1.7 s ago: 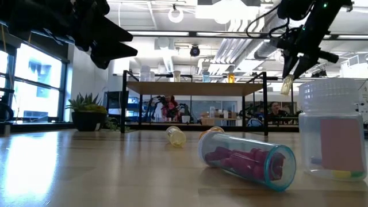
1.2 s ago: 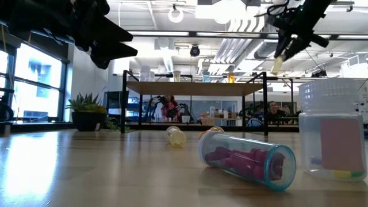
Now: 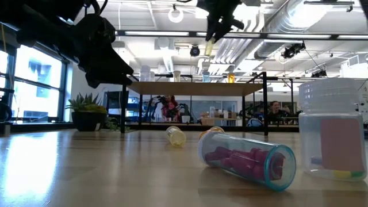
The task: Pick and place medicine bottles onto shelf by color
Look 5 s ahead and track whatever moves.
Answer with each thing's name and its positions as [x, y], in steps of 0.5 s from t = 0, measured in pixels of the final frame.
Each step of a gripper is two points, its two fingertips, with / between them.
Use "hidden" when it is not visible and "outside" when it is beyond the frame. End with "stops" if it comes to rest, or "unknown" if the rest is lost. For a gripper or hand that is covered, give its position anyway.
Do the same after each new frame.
pale yellow pill bottle: [209, 47] [189, 64] [180, 71] [176, 74] stops
robot's right gripper: [207, 42]/[212, 43] [185, 58]/[189, 59] [174, 62]/[178, 64] [174, 67]/[177, 68] [174, 67]/[179, 69] [174, 67]/[178, 69] [176, 68]/[180, 70] [175, 67]/[180, 70] [173, 66]/[179, 69] [174, 50]/[178, 52] [184, 62]/[186, 65]

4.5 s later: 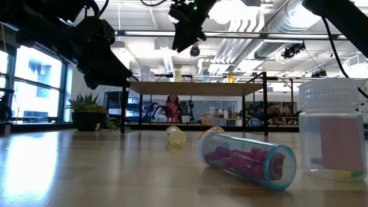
robot's left gripper: [130, 85]/[131, 76] [130, 85]/[131, 76] [130, 85]/[131, 77] [130, 85]/[131, 77] [129, 86]/[130, 77] [117, 83]/[114, 63] [94, 61]/[90, 34] outside/[1, 45] outside outside outside
robot's right gripper: [174, 50]/[178, 52] [184, 62]/[186, 65] [180, 76]/[182, 78] [177, 76]/[179, 77] [183, 73]/[185, 74] [190, 60]/[191, 62] [192, 57]/[192, 59] stops

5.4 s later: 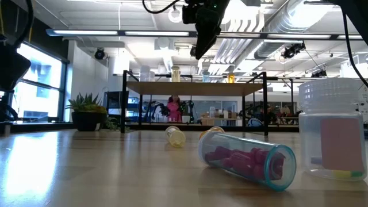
blue pill bottle: hidden [32, 131] [135, 75] [180, 44] [186, 31] [186, 31] [186, 32] [186, 33] [188, 34] [199, 28] [211, 22]
robot's left gripper: outside [14, 144]/[11, 141] [161, 82]/[162, 76] [188, 51]/[188, 47] [190, 41]/[192, 38] [190, 39]/[192, 36] [189, 41]/[191, 38] [188, 43]/[191, 39] [187, 45]/[192, 37] [181, 33]/[186, 25] [166, 23]/[170, 14]
robot's right gripper: [197, 56]/[197, 59] [204, 36]/[204, 40] [207, 22]/[206, 29] [198, 9]/[195, 17] [189, 3]/[185, 15] [185, 15]/[183, 26] [184, 18]/[184, 24] [185, 20]/[184, 25] [186, 21]/[185, 26] [198, 19]/[198, 22] [212, 8]/[212, 11]

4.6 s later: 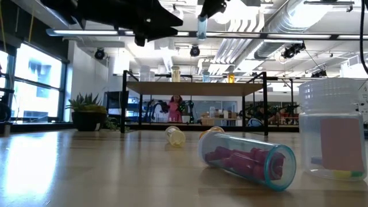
blue pill bottle: [202, 27] [213, 21] [208, 58] [207, 62] [206, 67] [206, 72] stops
robot's left gripper: [178, 32]/[183, 24] [164, 20]/[167, 11] [158, 18]/[161, 8] [158, 18]/[161, 9] [158, 19]/[161, 9] [157, 21]/[160, 12] [157, 22]/[160, 13] [157, 22]/[160, 13] [157, 24]/[160, 16] [156, 28]/[159, 20] [154, 34]/[157, 26]
robot's right gripper: [201, 17]/[201, 20] [212, 11]/[212, 14] [206, 50]/[207, 52] [204, 58]/[206, 59] [204, 60]/[206, 62] [204, 68]/[206, 70] [205, 69]/[207, 70] [205, 63]/[210, 66] [214, 50]/[217, 54] [231, 37]/[231, 42] [257, 51]/[255, 56]

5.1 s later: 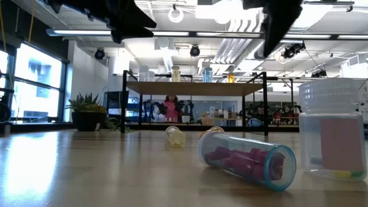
orange pill bottle: hidden hidden hidden hidden hidden hidden hidden hidden hidden [325, 61] [292, 51]
robot's right gripper: [267, 52]/[264, 58] [322, 47]/[313, 57] outside outside outside outside outside outside outside [305, 37]/[303, 48] [251, 26]/[252, 33]

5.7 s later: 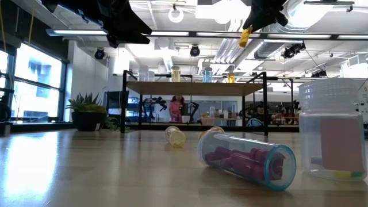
orange pill bottle: [246, 37] [238, 59] [236, 72] [235, 74] stops
robot's left gripper: [150, 42]/[152, 33] [150, 42]/[152, 33] [150, 42]/[152, 33] [150, 42]/[152, 33] [150, 42]/[152, 33] [150, 42]/[152, 33] [150, 42]/[152, 33] [150, 42]/[152, 33] [145, 48]/[146, 39] [139, 47]/[138, 36] [120, 66]/[117, 54]
robot's right gripper: [243, 30]/[247, 33] [235, 53]/[238, 56] [233, 67]/[236, 69] [232, 70]/[236, 72] [231, 70]/[237, 73] [230, 69]/[236, 72] [227, 67]/[233, 70] [228, 48]/[233, 52] [238, 40]/[242, 45] [247, 48]/[248, 52] [236, 56]/[233, 62]

